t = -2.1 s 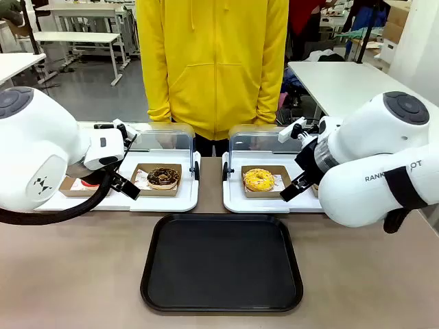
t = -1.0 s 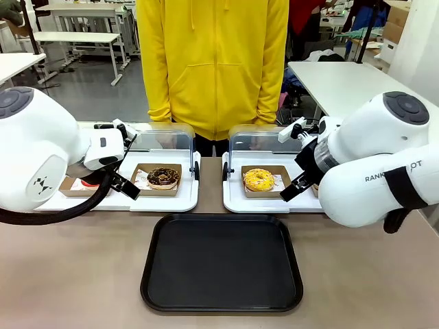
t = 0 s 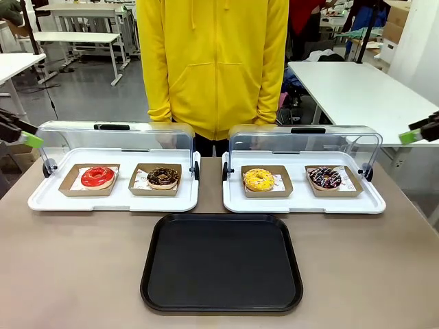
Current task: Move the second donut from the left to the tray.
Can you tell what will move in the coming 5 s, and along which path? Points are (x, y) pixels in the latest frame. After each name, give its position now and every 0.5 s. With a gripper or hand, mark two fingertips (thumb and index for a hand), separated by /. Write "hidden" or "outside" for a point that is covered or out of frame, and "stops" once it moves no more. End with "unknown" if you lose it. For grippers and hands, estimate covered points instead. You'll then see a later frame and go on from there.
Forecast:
left gripper: (41, 144)/(36, 131) (18, 145)/(22, 133) (19, 141)/(25, 129) stops
right gripper: (401, 140)/(409, 127) (420, 144)/(420, 131) stops
hand on the left: (174, 145)/(169, 150) (174, 145)/(169, 150) (174, 145)/(169, 150) (174, 145)/(169, 150) (175, 145)/(170, 150) (175, 145)/(170, 150) (175, 145)/(170, 150) (171, 135)/(168, 143) (156, 99)/(158, 115) (155, 106)/(156, 125) (156, 109)/(157, 128)
hand on the right: (252, 145)/(257, 151) (252, 145)/(257, 151) (252, 145)/(257, 151) (252, 145)/(257, 151) (253, 145)/(257, 151) (253, 145)/(257, 151) (253, 145)/(257, 151) (253, 145)/(257, 151) (252, 145)/(256, 151) (251, 145)/(255, 151) (240, 143)/(244, 149)

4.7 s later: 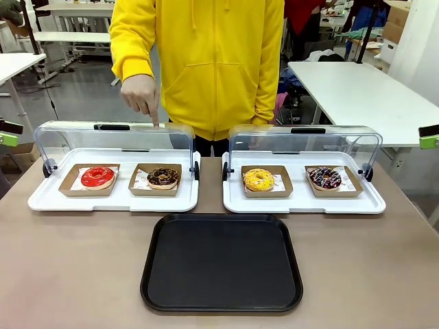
left gripper: (17, 142)/(23, 130) (17, 142)/(23, 130) (43, 146)/(50, 131) (68, 150)/(77, 132) (94, 154)/(104, 133) (112, 177)/(119, 154) (126, 195)/(130, 171) (127, 195)/(132, 172) (132, 196)/(137, 173) (134, 198)/(139, 175) (135, 200)/(139, 178)
hand on the right: (250, 145)/(254, 151) (234, 141)/(237, 148) (244, 143)/(248, 149) (254, 144)/(258, 150) (265, 146)/(268, 151) (263, 146)/(267, 151) (262, 145)/(265, 151) stops

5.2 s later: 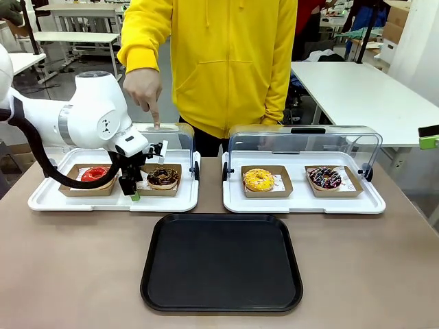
chocolate sprinkle donut in paper box: (156, 180) (156, 178) (156, 177) (156, 176) (154, 169) (163, 175) (184, 196) (205, 218) (212, 236) (218, 250) (219, 251)
left gripper: (136, 200)/(140, 179) (137, 197)/(140, 182) (138, 194)/(139, 185) (138, 193)/(139, 186) (133, 185)/(135, 178) (141, 195)/(142, 188) (162, 221)/(163, 213) (182, 247)/(183, 238) (189, 264)/(190, 255) (194, 279)/(195, 267) (194, 283)/(194, 261)
hand on the left: (156, 102)/(157, 128) (165, 108)/(164, 125) (174, 114)/(171, 122) (178, 135)/(174, 142) (177, 142)/(172, 149) (178, 143)/(173, 149) (178, 143)/(174, 149) (178, 143)/(174, 149) outside outside outside

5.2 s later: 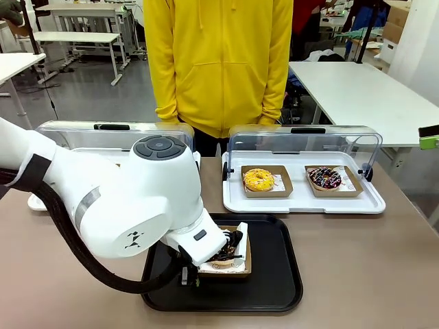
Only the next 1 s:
left gripper: (194, 285)/(194, 258) (195, 282)/(193, 253) (187, 267)/(188, 240)

